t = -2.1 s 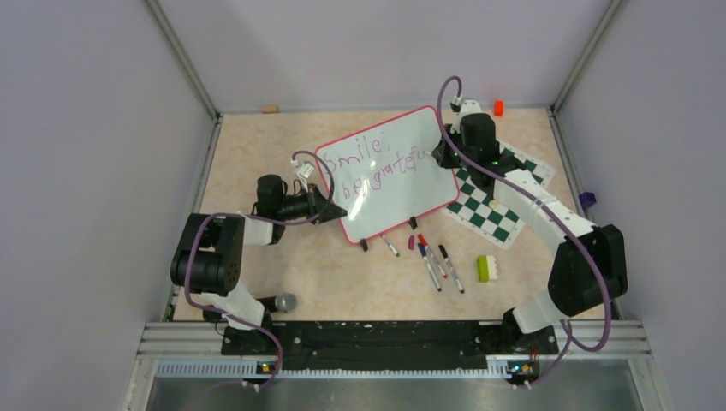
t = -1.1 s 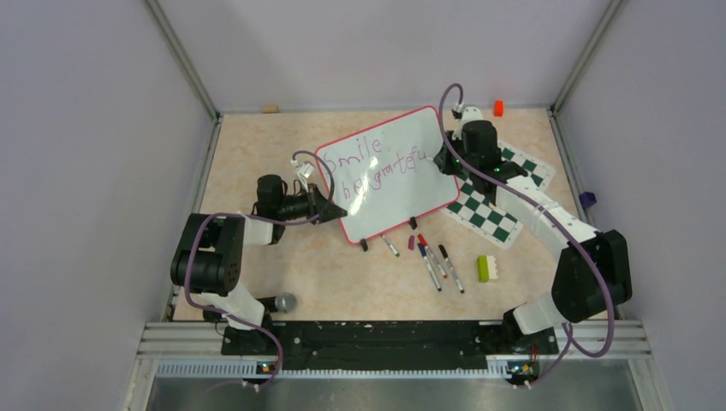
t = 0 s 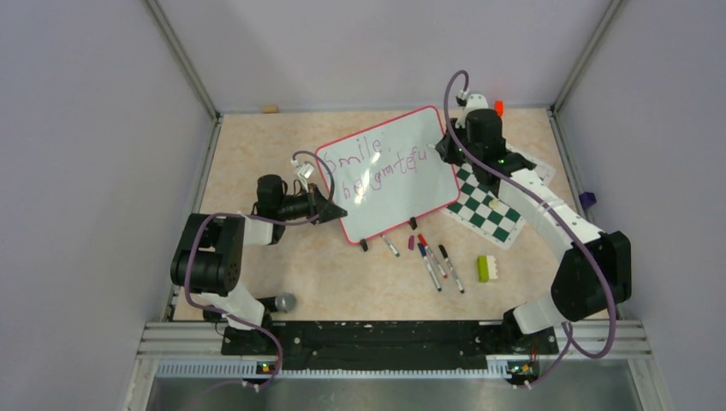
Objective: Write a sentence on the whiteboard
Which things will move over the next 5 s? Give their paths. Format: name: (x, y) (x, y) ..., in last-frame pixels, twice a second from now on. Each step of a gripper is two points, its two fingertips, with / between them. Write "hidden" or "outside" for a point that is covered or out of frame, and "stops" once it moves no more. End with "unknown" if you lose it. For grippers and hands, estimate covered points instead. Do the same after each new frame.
white marker with purple ink: (445, 149) (445, 146) (445, 145) (447, 156) (452, 164) (459, 161) (455, 165) (453, 164) (457, 164) (469, 167) (476, 167)
robot's left gripper: (346, 212)/(346, 212) (346, 212)/(346, 212) (346, 212)/(346, 212) (346, 212)/(346, 212) (346, 212)/(346, 212) (346, 212)/(346, 212) (346, 212)/(346, 212) (346, 212)/(346, 212) (346, 212)/(346, 213) (342, 213)/(346, 214) (316, 213)/(336, 217)
robot's right gripper: (440, 146)/(441, 146) (440, 144)/(441, 144) (440, 143)/(441, 143) (442, 156)/(443, 156) (444, 165)/(445, 165) (456, 155)/(457, 155) (449, 163)/(450, 163) (447, 161)/(448, 162) (451, 152)/(452, 152) (463, 161)/(464, 161) (469, 159)/(471, 160)

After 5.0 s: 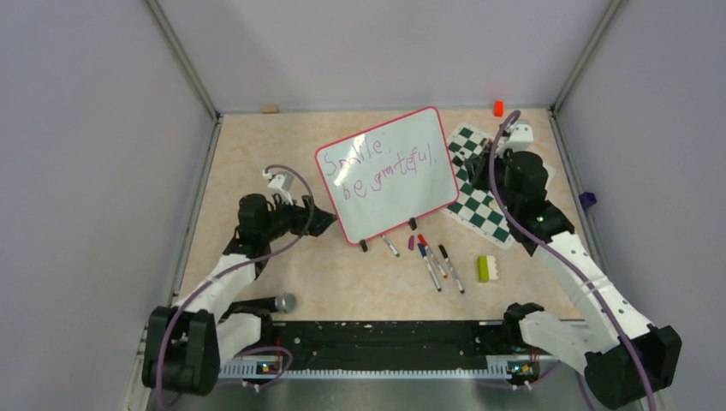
white marker with purple ink: (476, 167) (478, 175) (483, 182) (489, 189) (495, 195) (499, 198) (491, 201) (450, 216) (432, 231) (417, 244) (411, 250)
purple marker cap: (411, 242) (411, 242) hidden hidden hidden hidden hidden hidden (376, 270) (378, 265) (379, 265)
white marker with green end: (390, 245) (390, 245) hidden hidden hidden hidden hidden hidden (377, 251) stops
robot's left gripper: (314, 212)/(335, 215) (272, 217)/(295, 210) (335, 251)/(357, 244) (398, 243)/(416, 243) (403, 240)/(417, 242) (402, 244)/(411, 245) (410, 244)/(410, 244) (391, 252)/(391, 252) (372, 269)/(373, 270) stops
robot's right gripper: (469, 160)/(470, 160) (471, 169)/(472, 169) (478, 184)/(479, 185) (476, 188)/(478, 188) (487, 187)/(488, 187) (494, 187)/(495, 187) (483, 193)/(484, 193) (447, 211)/(448, 211) (433, 229)/(433, 228) (416, 244)/(417, 243) (410, 245)/(411, 245)

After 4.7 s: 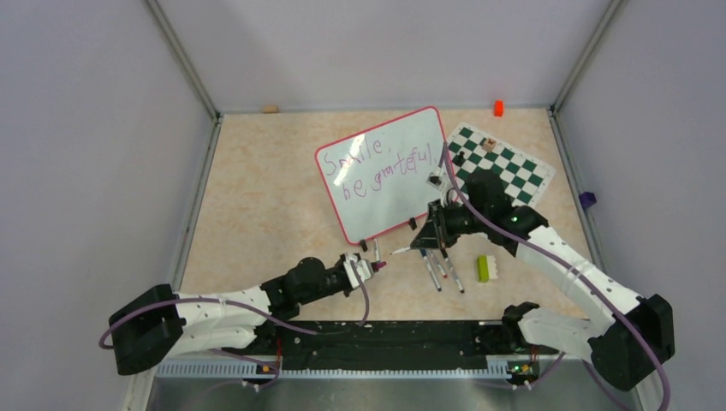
white marker with purple ink: (414, 246) (409, 252) (405, 255) (400, 257) (394, 260) (391, 261) (397, 258) (408, 253) (419, 248) (464, 225) (456, 250)
purple marker cap: (379, 265) (380, 265) (379, 265) (377, 266) (373, 269) (370, 270) (378, 265) (390, 258) (401, 251) (446, 225) (442, 238)
robot's left gripper: (377, 267)/(377, 267) (377, 267)/(377, 267) (377, 266)/(377, 267) (375, 268)/(375, 268) (370, 265)/(370, 266) (370, 269)/(371, 269) (362, 276)/(362, 276) (357, 284)/(357, 285) (367, 244)/(375, 254) (341, 226)/(355, 232) (316, 223)/(344, 228)
robot's right gripper: (413, 244)/(413, 244) (409, 248)/(409, 247) (407, 253)/(407, 252) (401, 253)/(402, 253) (391, 256)/(392, 255) (388, 259)/(388, 259) (374, 268)/(374, 267) (367, 275)/(368, 275) (407, 249)/(408, 249) (460, 221)/(460, 221) (470, 204)/(500, 213)

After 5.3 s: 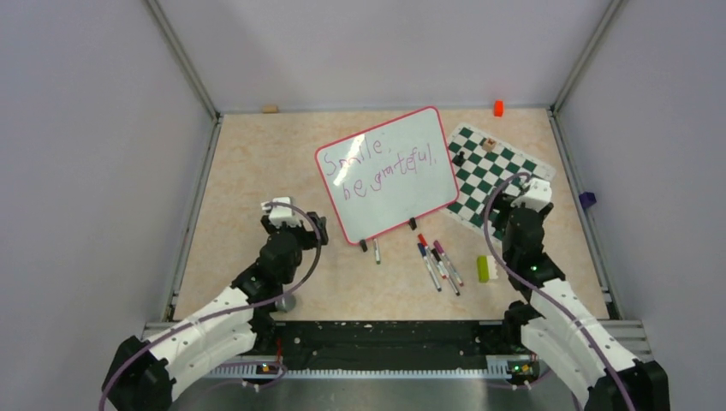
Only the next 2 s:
robot's left gripper: (293, 219)/(322, 216) (257, 200)/(285, 193) (251, 189)/(279, 184) (245, 199)/(273, 194) (247, 195)/(278, 190)

